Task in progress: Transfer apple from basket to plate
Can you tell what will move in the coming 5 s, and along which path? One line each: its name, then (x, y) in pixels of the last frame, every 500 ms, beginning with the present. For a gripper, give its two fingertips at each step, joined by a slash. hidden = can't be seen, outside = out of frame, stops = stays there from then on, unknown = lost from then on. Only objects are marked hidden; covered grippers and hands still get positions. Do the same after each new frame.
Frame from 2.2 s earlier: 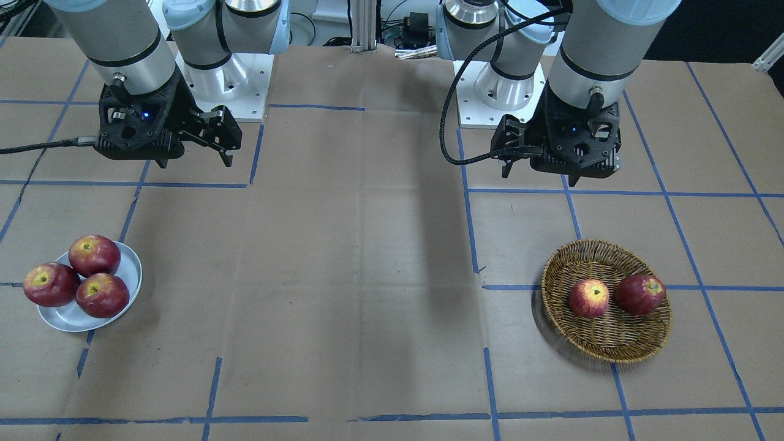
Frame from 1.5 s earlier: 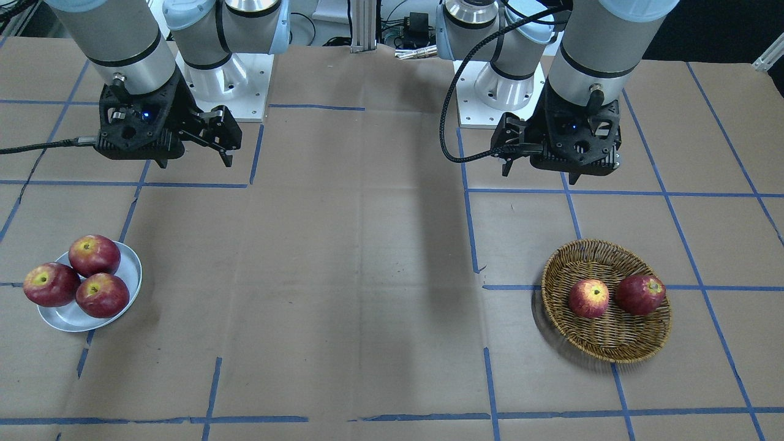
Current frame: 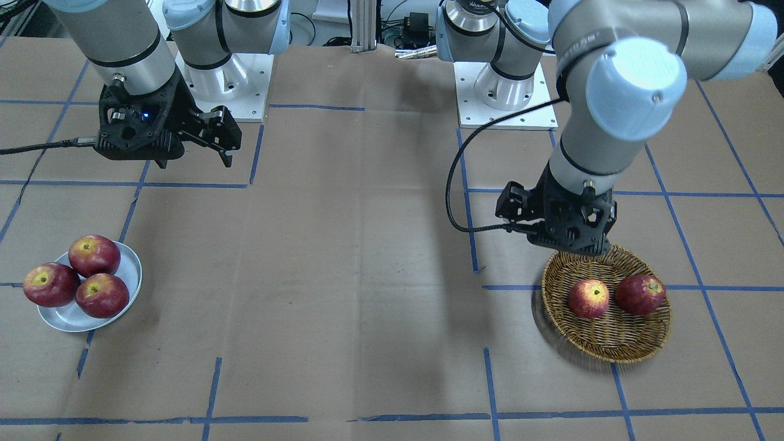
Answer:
red-yellow apple: (589, 298) (589, 298) (589, 298) (589, 298) (595, 298) (568, 297) (466, 297) (415, 294) (392, 290) (369, 287) (360, 284)
robot's left gripper: (581, 267)/(527, 252) (623, 299)/(575, 281) (613, 303)/(569, 286) (605, 304)/(565, 289) (606, 303)/(579, 294) (583, 295)/(554, 287) (482, 292)/(452, 288) (403, 294)/(376, 292) (371, 286)/(345, 283) (373, 279)/(348, 277) (386, 277)/(343, 273)

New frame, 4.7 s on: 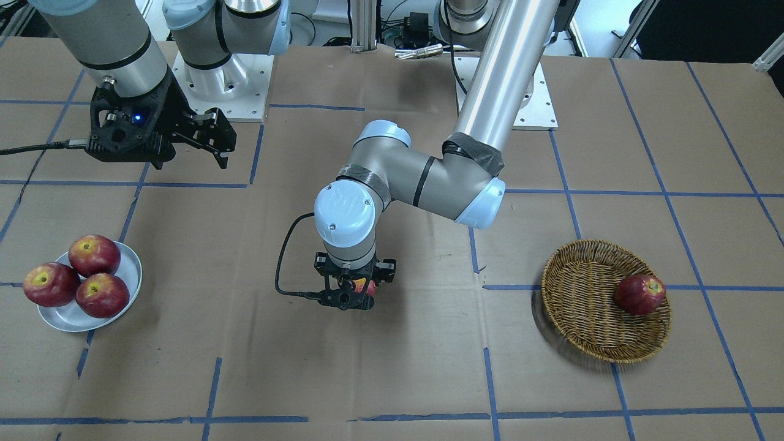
robot's left gripper: (375, 280)/(346, 277) (411, 267)/(363, 262) (523, 195)/(466, 186) (549, 148)/(489, 137) (543, 154)/(485, 143) (543, 152)/(485, 142) (543, 151)/(485, 141) stops
robot's right gripper: (223, 165)/(165, 165) (223, 165)/(164, 165) (223, 165)/(165, 165) (226, 175)/(166, 174) (295, 205)/(236, 204) (358, 247)/(306, 245) (379, 265)/(330, 264) (383, 273)/(338, 273) (381, 277)/(339, 277) (373, 282)/(347, 282) (350, 273)/(322, 273)

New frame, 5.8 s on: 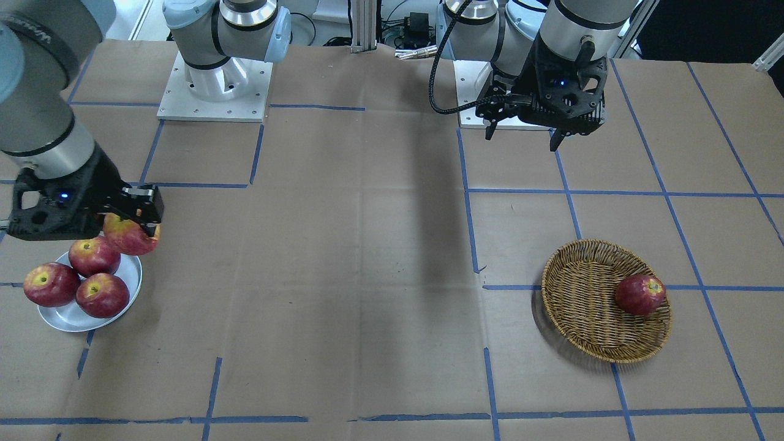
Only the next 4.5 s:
red-yellow apple: (130, 233) (105, 243) (80, 253) (55, 263) (61, 267) stops
robot's right gripper: (158, 233)/(124, 234) (84, 230)/(50, 232) (82, 248)/(50, 251) (75, 265)/(45, 267) (79, 268)/(49, 271) (83, 261)/(30, 264) (73, 228)/(14, 232) (150, 187)/(88, 188) (219, 155)/(158, 156) (223, 154)/(162, 156)

